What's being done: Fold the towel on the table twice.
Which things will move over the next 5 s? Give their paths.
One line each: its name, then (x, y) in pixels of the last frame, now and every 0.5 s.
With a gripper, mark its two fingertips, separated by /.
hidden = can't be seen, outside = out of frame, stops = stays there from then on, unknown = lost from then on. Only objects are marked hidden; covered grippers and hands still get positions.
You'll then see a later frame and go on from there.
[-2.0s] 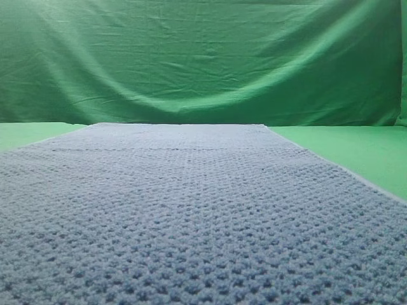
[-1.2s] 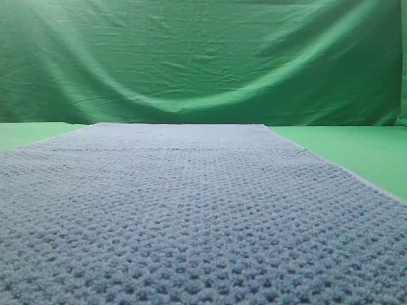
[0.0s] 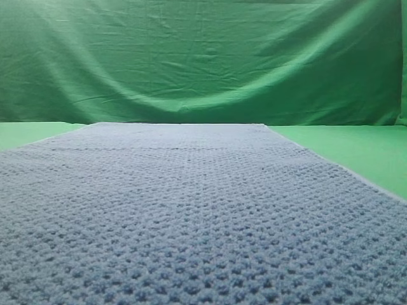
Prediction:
blue knitted towel: (196, 215) (196, 215) (196, 215) (196, 215) (196, 215) (196, 215) (196, 215) (196, 215) (196, 215) (188, 156) (180, 92)
left gripper: outside outside outside outside outside (10, 109)/(32, 108) (6, 128)/(44, 129) (1, 148)/(56, 151) (21, 148)/(40, 151) (49, 74)/(60, 78) (74, 0)/(84, 5)
right gripper: outside outside outside outside outside (296, 116)/(314, 116) (280, 133)/(318, 133) (262, 150)/(321, 150) (273, 150)/(299, 147) (272, 76)/(287, 73) (269, 3)/(279, 0)

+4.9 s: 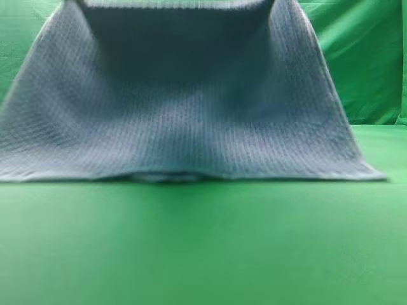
blue knitted towel: (179, 97) (186, 68) (190, 66) (188, 68) (199, 75) (202, 85) (203, 107) (203, 126) (203, 141) (203, 150) (204, 155)
left gripper: (74, 0)/(84, 5) outside outside outside outside outside outside (11, 65)/(24, 66) (17, 91)/(31, 93) (19, 111)/(35, 113) (7, 123)/(48, 115)
right gripper: (269, 3)/(279, 0) outside outside outside outside outside outside (361, 62)/(376, 61) (336, 90)/(349, 88) (319, 112)/(332, 111) (309, 119)/(342, 116)

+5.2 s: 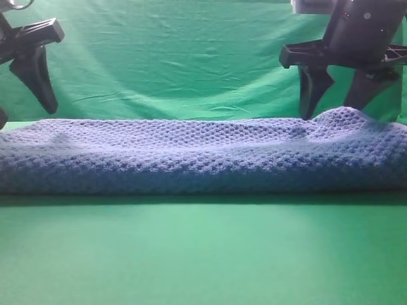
left gripper: (1, 126)/(53, 113) (0, 23)/(45, 8) outside outside outside outside outside outside outside outside outside
right gripper: (306, 119)/(348, 115) (317, 43)/(375, 43) outside outside outside outside outside outside outside outside outside

